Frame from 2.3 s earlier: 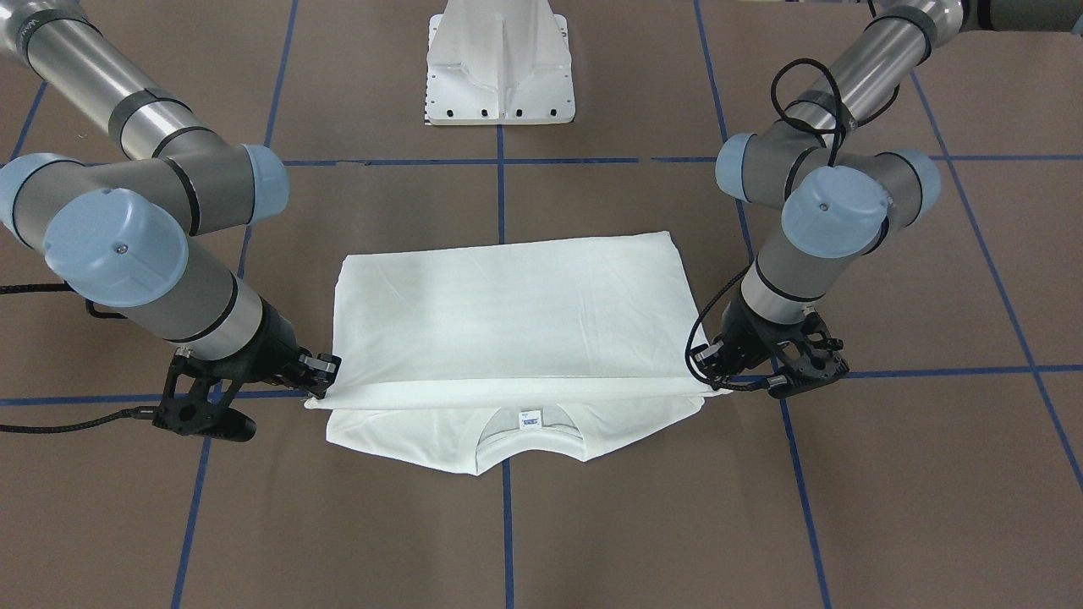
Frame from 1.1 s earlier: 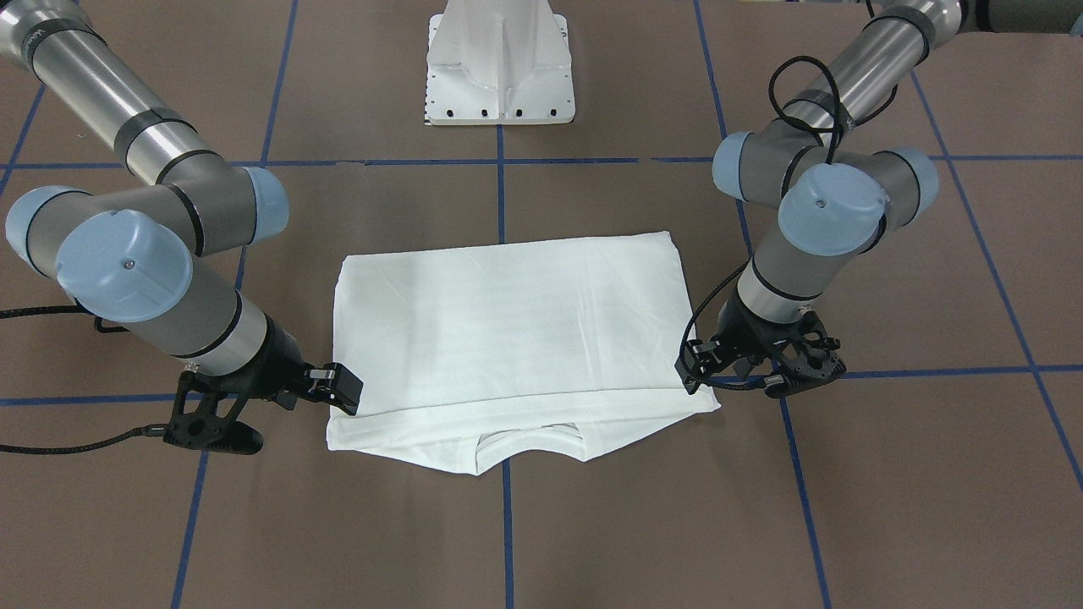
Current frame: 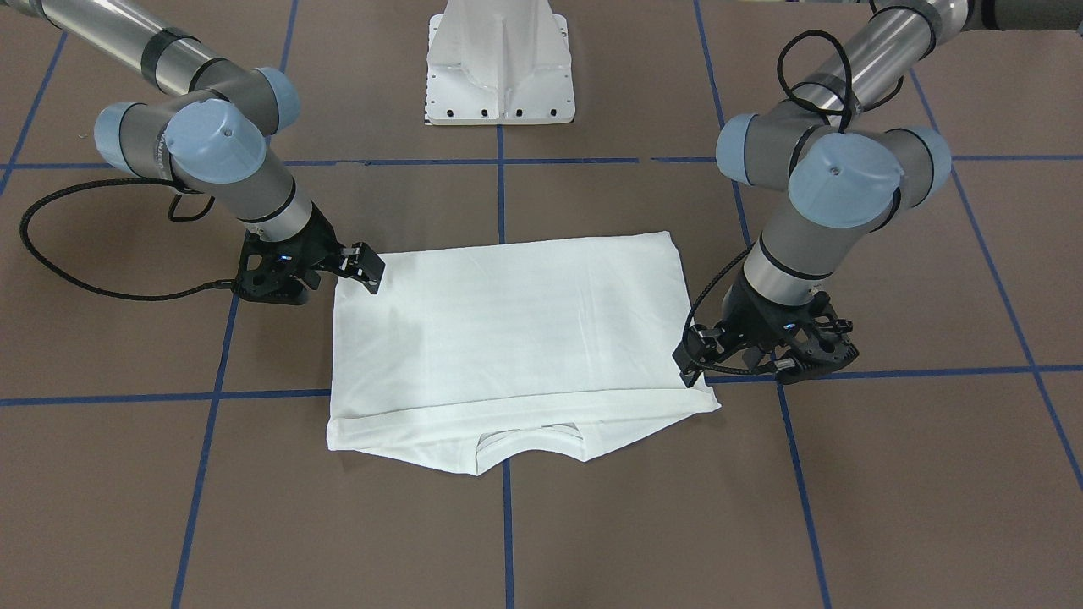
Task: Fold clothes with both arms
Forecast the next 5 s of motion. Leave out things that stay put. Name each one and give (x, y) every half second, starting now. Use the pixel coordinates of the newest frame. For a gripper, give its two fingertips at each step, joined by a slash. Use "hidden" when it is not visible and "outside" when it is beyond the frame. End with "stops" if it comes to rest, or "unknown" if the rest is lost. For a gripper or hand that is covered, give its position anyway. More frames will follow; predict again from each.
white T-shirt: (514, 347) (514, 347) (514, 347) (510, 345) (479, 329) (445, 296) (417, 257) (388, 218) stops
robot's left gripper: (744, 366)/(687, 381) (746, 367)/(688, 382) (747, 368)/(690, 383) (749, 369)/(692, 384) (747, 368)/(690, 384) (744, 365)/(686, 380) (740, 361)/(683, 376) (735, 355)/(677, 370) (697, 321)/(639, 330) (622, 229)/(571, 241) (568, 169)/(525, 186)
robot's right gripper: (374, 289)/(320, 285) (374, 267)/(321, 264) (376, 266)/(334, 264) (354, 270)/(352, 270) (324, 244)/(321, 244) (309, 184)/(307, 184) (303, 112)/(301, 113) (314, 74)/(311, 75) (348, 90)/(315, 98) (330, 138)/(275, 149) (327, 167)/(270, 178)

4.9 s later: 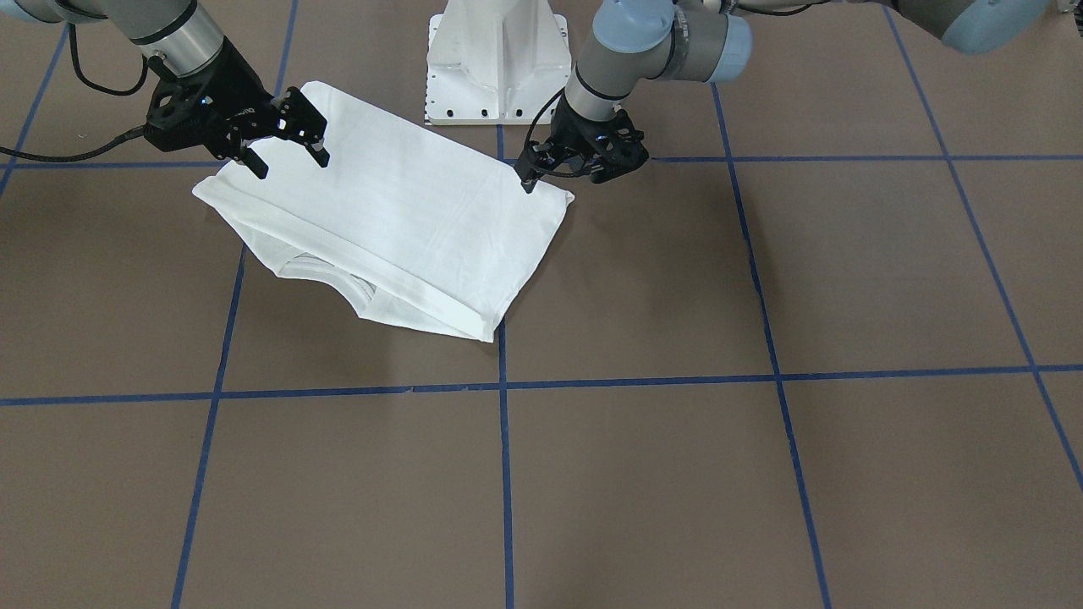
white T-shirt: (386, 215) (386, 215) (386, 215) (386, 216) (386, 216) (415, 242) (452, 282) (492, 341) (501, 354) (509, 367) (511, 370)
robot's left gripper: (573, 176)/(528, 192) (567, 168)/(525, 186) (569, 180)/(532, 197) (567, 188)/(539, 202) (554, 199)/(551, 200) (574, 233)/(573, 233) (607, 312)/(606, 312) (631, 436)/(630, 436) (634, 489)/(620, 493) (685, 483)/(625, 494) (738, 396)/(678, 401)
robot's right gripper: (325, 164)/(268, 175) (330, 170)/(274, 181) (332, 170)/(276, 181) (333, 170)/(276, 181) (332, 171)/(276, 182) (333, 172)/(276, 183) (334, 173)/(277, 184) (339, 172)/(282, 184) (340, 174)/(284, 185) (348, 190)/(290, 201) (385, 210)/(322, 220)

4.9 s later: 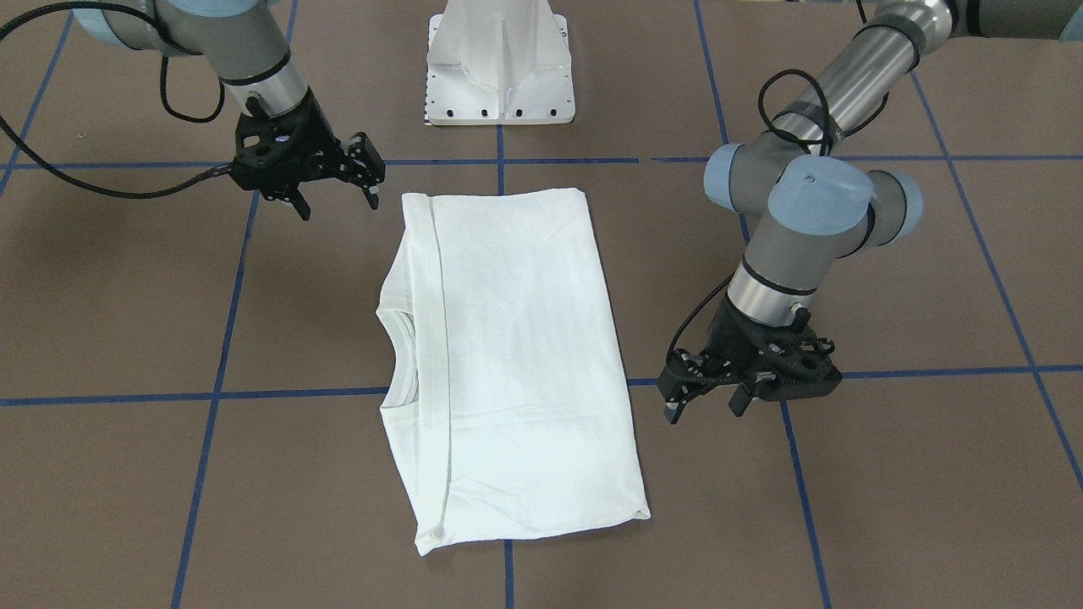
robot's left gripper: (728, 417)/(668, 423) (757, 315)/(696, 317) (751, 282)/(691, 283) (740, 280)/(681, 280) (733, 278)/(674, 277) (719, 274)/(661, 274) (709, 272)/(650, 272) (698, 268)/(640, 268) (675, 252)/(620, 252) (601, 198)/(556, 206) (589, 186)/(546, 197)
robot's right gripper: (372, 207)/(310, 217) (434, 225)/(374, 235) (451, 230)/(396, 243) (443, 231)/(389, 243) (433, 235)/(380, 246) (424, 241)/(370, 253) (397, 247)/(342, 259) (364, 246)/(307, 258) (377, 233)/(317, 247) (392, 219)/(330, 231) (397, 214)/(336, 226)

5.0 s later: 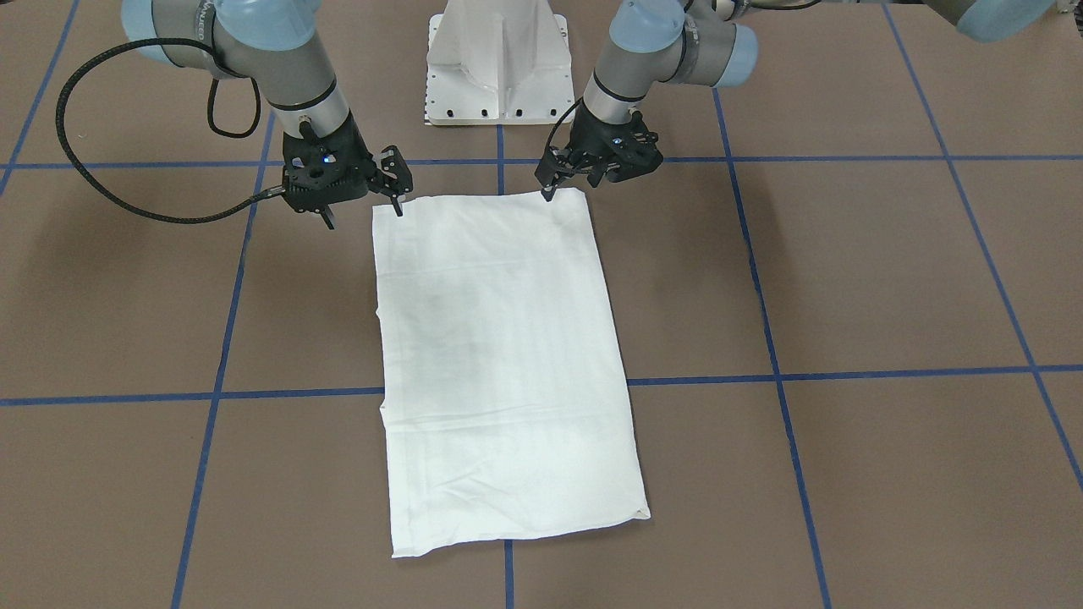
robot's left gripper: (589, 186)/(546, 198) (589, 191)/(551, 203) (585, 197)/(557, 206) (582, 199)/(560, 207) (572, 205)/(570, 206) stops
robot's right gripper: (398, 214)/(336, 226) (398, 214)/(336, 226) (397, 214)/(335, 226) (397, 215)/(335, 227) (397, 214)/(336, 225) (418, 207)/(361, 203) (432, 216)/(383, 197) (440, 217)/(396, 193) (441, 215)/(399, 190) (449, 215)/(407, 189) (447, 222)/(405, 196)

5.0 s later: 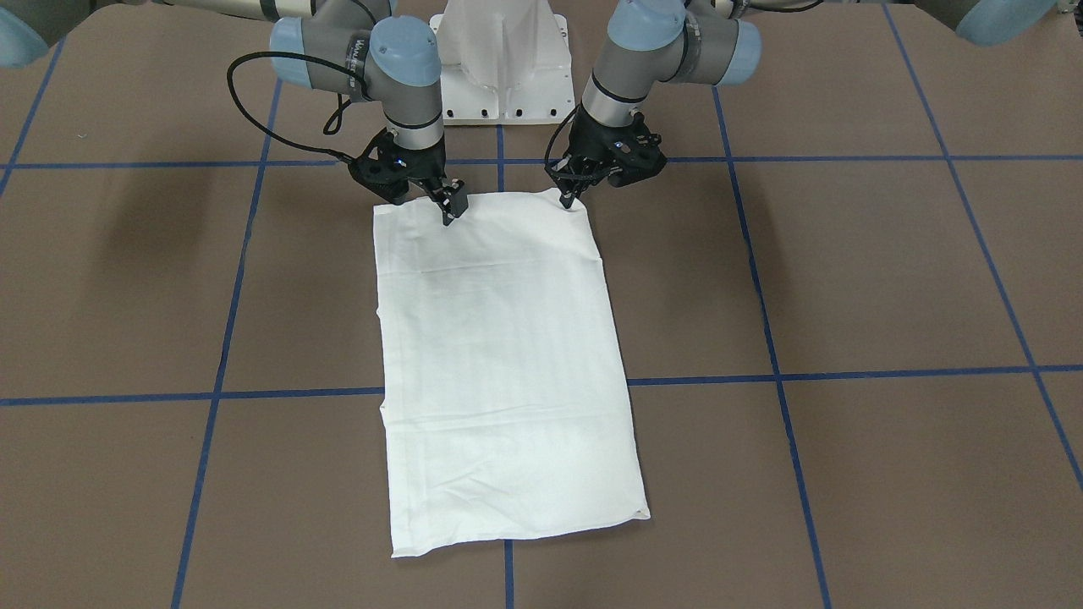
white T-shirt: (503, 374) (503, 374) (503, 374) (503, 374) (503, 374) (503, 370) (503, 326) (503, 282) (503, 242) stops
robot's left gripper: (567, 205)/(565, 206) (567, 206)/(565, 206) (567, 205)/(565, 206) (567, 205)/(565, 206) (569, 208)/(567, 209) (569, 209)/(568, 210) (567, 204)/(565, 205) (562, 157)/(560, 158) (564, 66)/(562, 66) (572, 58)/(570, 59) (587, 117)/(585, 117)
robot's right gripper: (447, 222)/(405, 196) (446, 220)/(405, 194) (444, 220)/(402, 194) (443, 218)/(404, 194) (443, 213)/(417, 197) (433, 206)/(430, 204) (437, 198)/(434, 197) (441, 147)/(438, 146) (435, 78)/(431, 77) (439, 91)/(436, 89) (432, 144)/(428, 143)

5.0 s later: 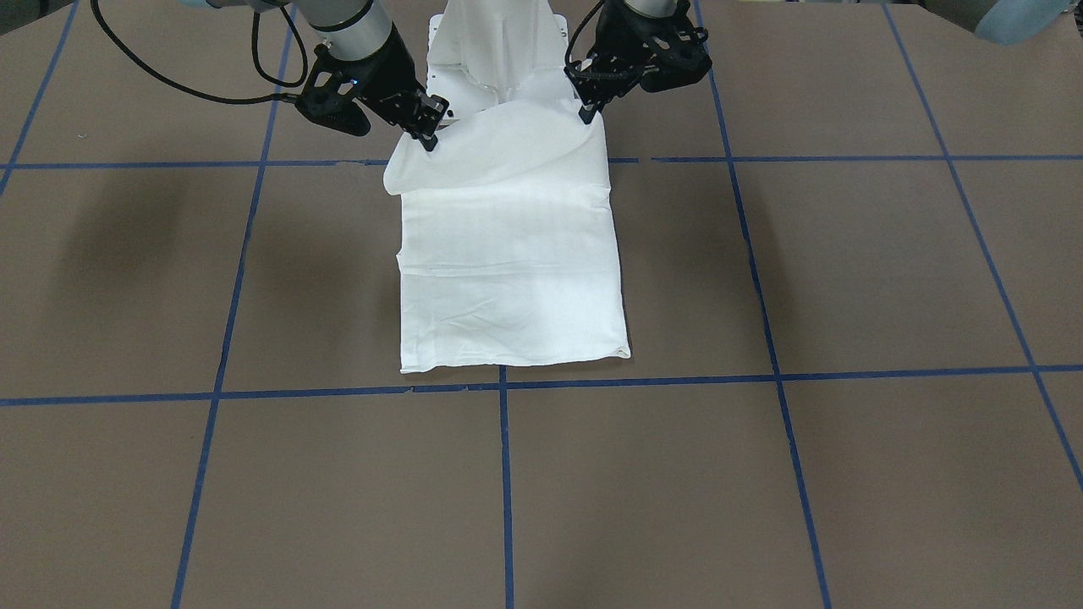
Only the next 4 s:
white T-shirt: (509, 239) (510, 258) (511, 277) (511, 287) (512, 289) stops
robot's left gripper: (587, 122)/(586, 123) (600, 183)/(598, 183) (610, 227)/(608, 227) (609, 263)/(608, 264) (616, 277)/(614, 277) (615, 280)/(613, 281) (651, 292)/(623, 305) (681, 294)/(632, 315) (771, 302)/(713, 310)
robot's right gripper: (432, 148)/(428, 147) (444, 199)/(440, 198) (448, 245)/(443, 244) (455, 273)/(451, 271) (456, 279)/(452, 278) (452, 287)/(448, 286) (450, 303)/(422, 291) (443, 313)/(385, 293) (306, 357)/(237, 348)

